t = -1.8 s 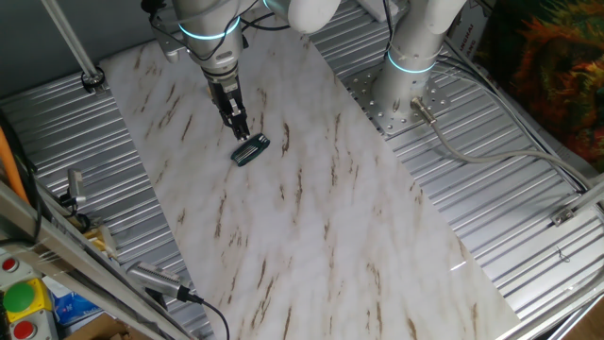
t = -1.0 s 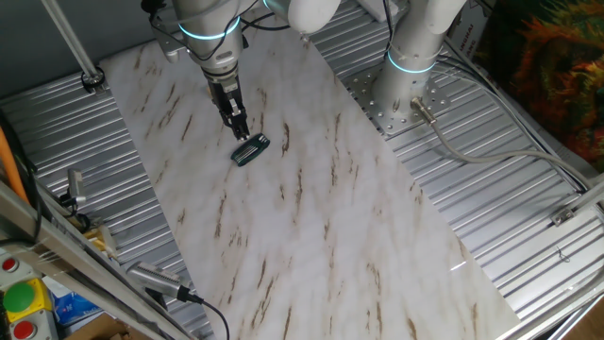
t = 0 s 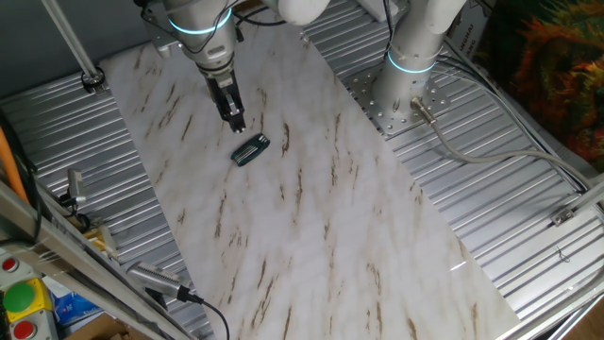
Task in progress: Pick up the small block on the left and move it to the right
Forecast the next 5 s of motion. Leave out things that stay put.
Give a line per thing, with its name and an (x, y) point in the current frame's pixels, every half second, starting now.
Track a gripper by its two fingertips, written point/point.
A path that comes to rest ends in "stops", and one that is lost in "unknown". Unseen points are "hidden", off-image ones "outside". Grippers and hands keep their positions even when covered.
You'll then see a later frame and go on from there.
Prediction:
gripper: (238, 130)/(228, 111) (237, 129)/(227, 111) (232, 111)/(225, 100) (217, 99)/(209, 89) (216, 94)/(204, 81) (213, 93)/(206, 84) (214, 93)/(206, 84) (214, 96)/(204, 78) (213, 96)/(206, 80) (213, 95)/(205, 80) (211, 88)/(202, 74)

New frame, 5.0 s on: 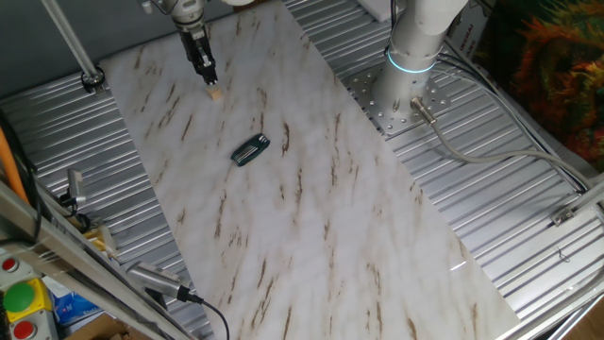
gripper: (211, 87)/(201, 73) (212, 86)/(202, 73) (211, 86)/(202, 73) (212, 86)/(202, 73) (212, 86)/(202, 73) (211, 87)/(202, 74) (208, 96)/(198, 83) (210, 103)/(200, 90) (210, 104)/(201, 91) (209, 102)/(203, 94) (206, 98)/(206, 98)

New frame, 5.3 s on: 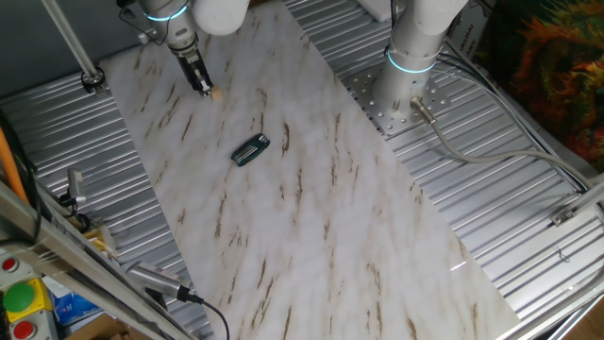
small wooden block: (214, 92) (214, 92) (214, 92) hidden hidden (214, 92) (214, 92) (211, 89) (207, 86) (204, 84) (215, 106)
gripper: (206, 98)/(206, 98) (207, 99)/(206, 98) (211, 103)/(203, 93) (221, 104)/(208, 87) (219, 103)/(209, 90) (217, 100)/(212, 94) (217, 100)/(212, 94) (215, 97)/(211, 91) (208, 79)/(203, 73) (206, 88)/(202, 82) (214, 118)/(210, 111)

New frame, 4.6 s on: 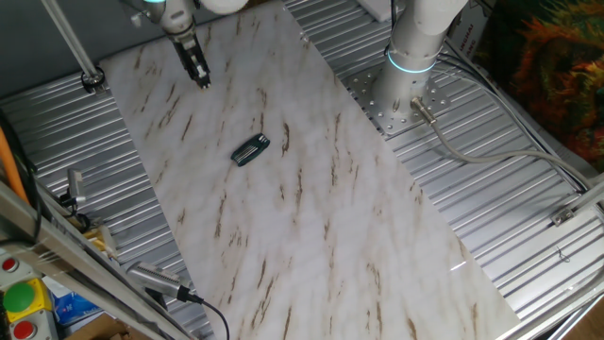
small wooden block: (203, 83) (218, 111) (229, 130) (231, 133) (231, 133) (232, 133) (232, 133) (233, 133) (235, 135) (241, 152) (254, 188)
gripper: (206, 94)/(202, 87) (218, 122)/(214, 115) (233, 138)/(229, 131) (233, 139)/(229, 131) (232, 138)/(229, 131) (233, 138)/(228, 131) (234, 138)/(228, 131) (233, 138)/(228, 131) (233, 139)/(227, 132) (241, 161)/(236, 154) (257, 196)/(252, 188)

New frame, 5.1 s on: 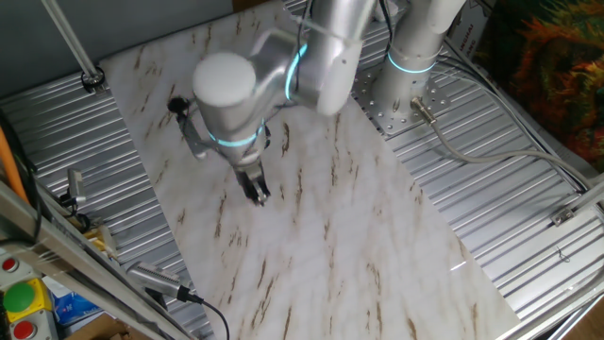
small wooden block: (260, 198) (269, 207) (273, 213) (275, 215) (276, 216) (277, 216) hidden hidden hidden hidden hidden
gripper: (259, 202)/(254, 194) (271, 213)/(267, 204) (274, 216)/(270, 207) (275, 217)/(271, 208) (275, 219)/(271, 210) (276, 219)/(272, 210) (277, 222)/(270, 207) (281, 228)/(267, 197) stops

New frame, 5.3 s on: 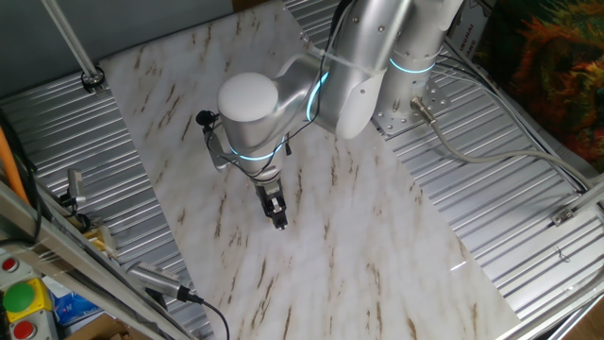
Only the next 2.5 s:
gripper: (280, 225)/(268, 198) (281, 225)/(268, 198) (270, 204)/(257, 180) (246, 163)/(241, 156) (241, 159)/(241, 159) (258, 158)/(258, 158)

